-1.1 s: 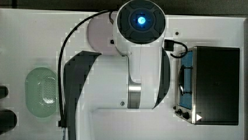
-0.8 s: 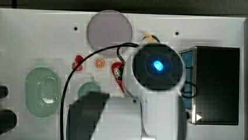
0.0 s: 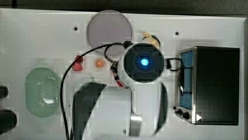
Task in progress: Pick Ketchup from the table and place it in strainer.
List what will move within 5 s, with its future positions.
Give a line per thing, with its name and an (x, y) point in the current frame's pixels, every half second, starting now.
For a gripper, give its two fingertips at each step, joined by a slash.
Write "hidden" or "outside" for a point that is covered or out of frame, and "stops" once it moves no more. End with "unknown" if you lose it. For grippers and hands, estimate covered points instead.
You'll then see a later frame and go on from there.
red ketchup bottle: (121, 78) hidden hidden hidden (121, 78) (121, 78) hidden hidden hidden (55, 88) hidden
gripper: (142, 84)/(121, 72) (134, 79)/(114, 79) (134, 72)/(116, 75) (132, 79)/(116, 82) (131, 79)/(115, 82) (128, 78)/(118, 80) (134, 79)/(122, 81) (139, 76)/(124, 78) (114, 77)/(98, 78) (68, 85)/(53, 86) (44, 88)/(29, 89)

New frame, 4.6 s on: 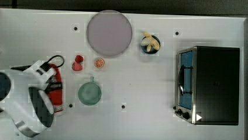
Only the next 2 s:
red ketchup bottle: (55, 88) hidden hidden (47, 89) (47, 90)
gripper: (58, 86)/(43, 88) (43, 89)/(28, 89) (44, 90)/(29, 88) (48, 89)/(29, 87) (50, 81)/(28, 76)

